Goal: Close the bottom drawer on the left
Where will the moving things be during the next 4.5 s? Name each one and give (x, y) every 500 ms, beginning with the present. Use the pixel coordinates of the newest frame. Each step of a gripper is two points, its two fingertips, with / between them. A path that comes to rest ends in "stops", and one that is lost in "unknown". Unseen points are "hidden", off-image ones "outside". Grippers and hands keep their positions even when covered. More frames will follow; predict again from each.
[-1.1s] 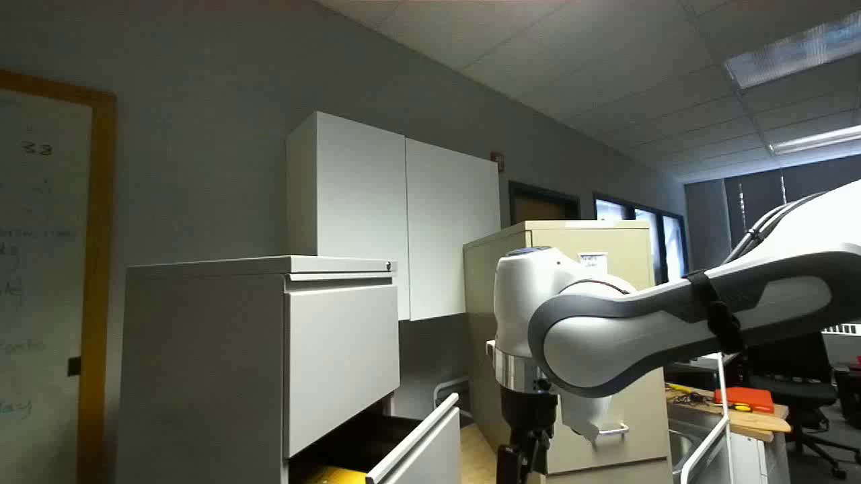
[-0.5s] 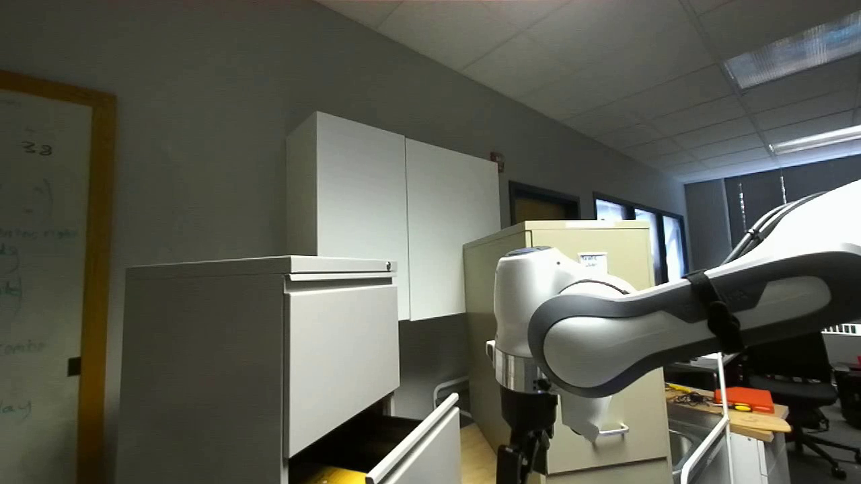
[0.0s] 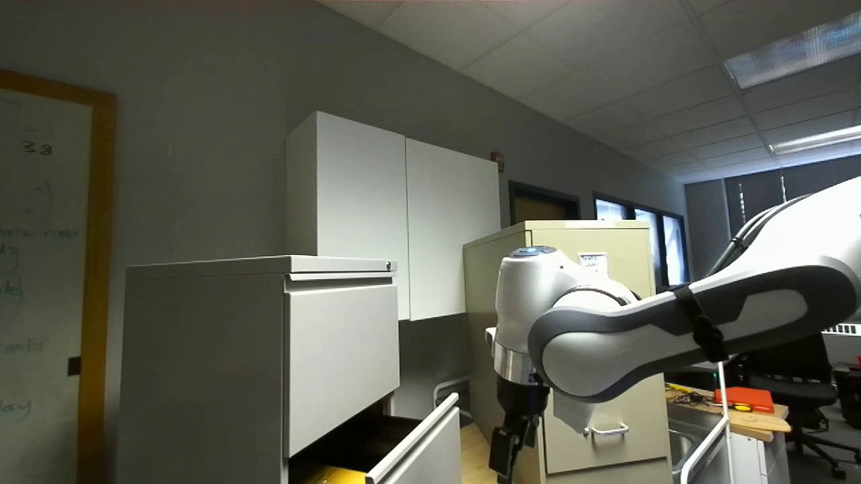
gray filing cabinet drawer: (401, 454) (401, 454) (401, 454) (401, 454) (401, 454) (399, 454) (397, 454) (384, 454) (371, 454) (361, 454)
gripper: (528, 445)/(506, 482) (505, 436)/(489, 454) (476, 424)/(474, 425) (454, 411)/(451, 412) (462, 435)/(459, 435) (462, 411)/(459, 410) (452, 416)/(450, 416) (440, 415)/(438, 414) (423, 414)/(421, 413) (403, 414)/(401, 413)

